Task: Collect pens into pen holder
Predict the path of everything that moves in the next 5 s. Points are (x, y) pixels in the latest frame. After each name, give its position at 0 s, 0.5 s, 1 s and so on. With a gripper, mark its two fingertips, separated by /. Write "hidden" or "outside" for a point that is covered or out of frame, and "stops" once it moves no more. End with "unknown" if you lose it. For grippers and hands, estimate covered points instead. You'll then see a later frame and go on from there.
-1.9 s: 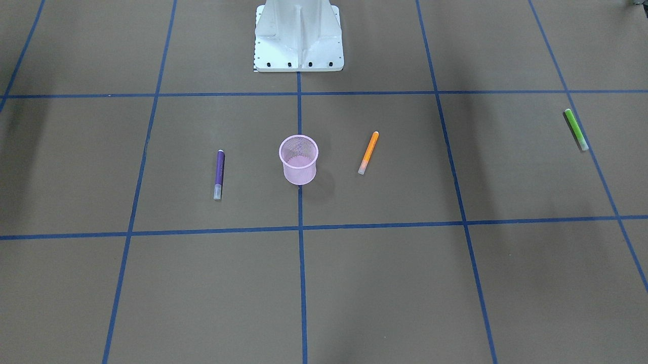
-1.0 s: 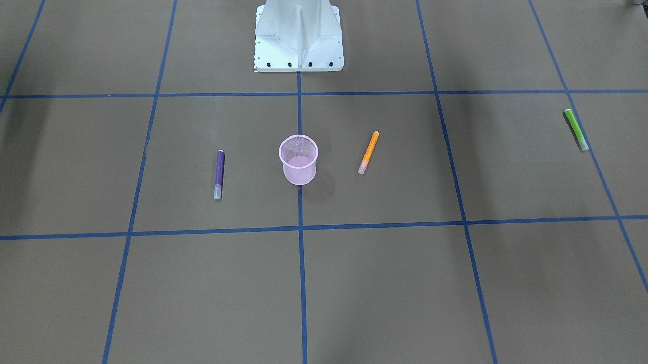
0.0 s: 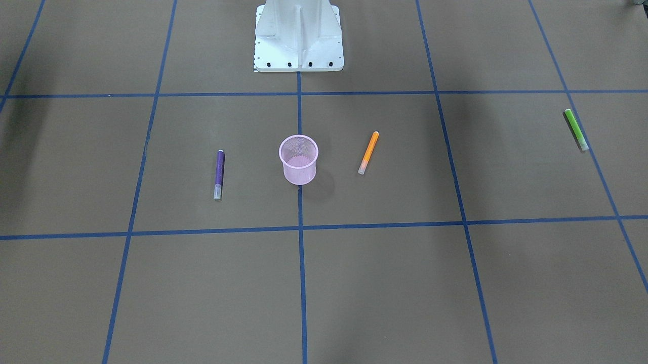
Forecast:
yellow pen: hidden hidden hidden hidden hidden hidden hidden hidden hidden (113, 207) (187, 184)
robot's left gripper: outside outside outside outside outside outside outside outside outside outside/(642, 161) (646, 192)/(603, 173)
robot's right gripper: outside outside outside outside outside outside outside outside (4, 219)/outside (101, 221)/(93, 226) (214, 189)/(208, 195)

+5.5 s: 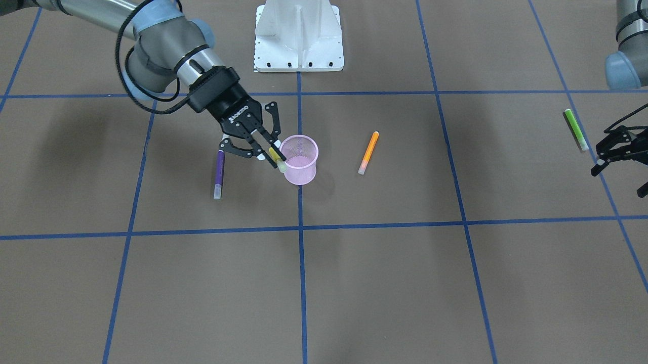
yellow pen: (275, 157) (286, 158) (296, 159) stops
robot's left gripper: (636, 195)/(594, 175) (636, 195)/(593, 176) (636, 196)/(593, 177) (636, 196)/(594, 177) (637, 175)/(600, 165) (633, 134)/(602, 131) (611, 128)/(581, 128) (602, 132)/(576, 133) (597, 137)/(579, 138) (591, 139)/(575, 140) (585, 145)/(572, 145)
robot's right gripper: (295, 158)/(288, 163) (306, 149)/(300, 153) (308, 147)/(297, 153) (320, 134)/(283, 156) (293, 174)/(252, 192) (214, 209)/(167, 220) (115, 218)/(61, 234) (58, 217)/(1, 233) (31, 215)/outside (26, 215)/outside (25, 216)/outside

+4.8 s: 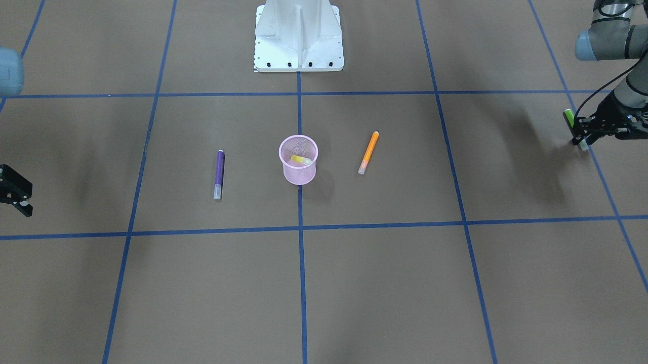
green pen: (576, 129) (575, 129) (563, 140) (543, 157) (490, 167) (421, 173) (356, 161) (323, 157) (308, 157) (296, 158) (300, 162)
robot's left gripper: (587, 144)/(572, 144) (580, 146)/(575, 146) (571, 145)/(565, 144) (553, 166)/(546, 164) (511, 191)/(504, 186) (418, 186)/(411, 180) (318, 168)/(312, 161) (286, 156)/(280, 149) (280, 150)/(275, 144) (287, 154)/(276, 141) (304, 159)/(275, 128)
robot's right gripper: (25, 215)/outside (24, 216)/outside (23, 214)/outside (21, 213)/outside (19, 211)/outside (15, 211)/outside stops

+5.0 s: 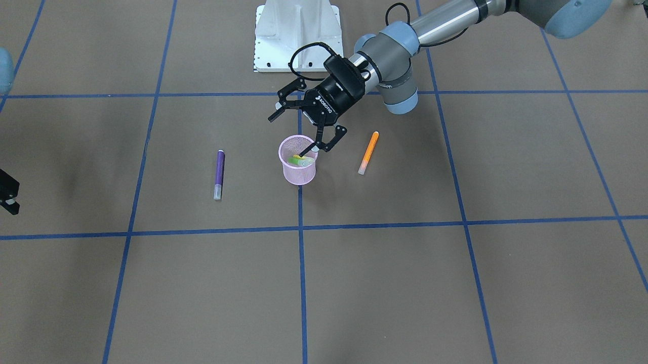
robot's left gripper: (303, 158)/(274, 126) (362, 182)/(328, 156) (463, 167)/(423, 148) (553, 149)/(513, 139) (615, 144)/(570, 135) (623, 138)/(579, 130) stops
robot's right gripper: (13, 213)/outside (18, 209)/outside (72, 197)/(20, 206) (150, 185)/(104, 190) (208, 174)/(169, 175) (224, 172)/(189, 171) (224, 175)/(203, 173) (226, 178)/(206, 177) (223, 179)/(207, 179) (222, 180)/(209, 180) (221, 181)/(214, 181)

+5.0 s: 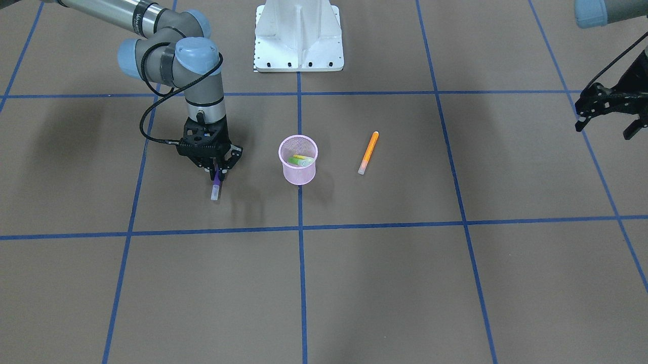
purple pen: (218, 176) (234, 167) (250, 157) (267, 148) (280, 152) (286, 157) (291, 161) stops
robot's left gripper: (623, 137)/(579, 130) (623, 138)/(579, 130) (623, 138)/(578, 131) (622, 139)/(577, 131) (622, 139)/(577, 131) (622, 139)/(577, 131) (621, 139)/(577, 131) (616, 141)/(572, 134) (566, 147)/(525, 138) (489, 162)/(451, 149) (442, 175)/(407, 163)
robot's right gripper: (221, 181)/(214, 181) (221, 182)/(214, 183) (250, 173)/(242, 174) (274, 154)/(266, 155) (287, 159)/(280, 160) (290, 161)/(282, 162) (309, 154)/(279, 157) (307, 165)/(265, 170) (253, 194)/(207, 200) (150, 203)/(99, 215) (64, 201)/(9, 219)

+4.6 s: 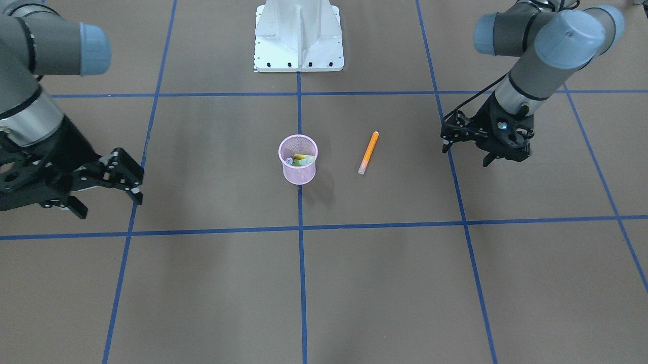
orange pen: (369, 153) (369, 153) (369, 153) (369, 153) (369, 153) (368, 153) (368, 153) (367, 153) (363, 151) (348, 142) (334, 134)
robot's left gripper: (482, 164)/(445, 151) (436, 176)/(401, 164) (399, 182)/(367, 172) (380, 177)/(359, 169) (372, 170)/(354, 164) (371, 169)/(356, 164) (369, 168)/(357, 164) (367, 168)/(358, 165) (363, 166)/(357, 164) (350, 159)/(344, 155) (324, 146)/(318, 140)
robot's right gripper: (137, 203)/(85, 216) (57, 201)/(2, 219) (29, 198)/outside stops

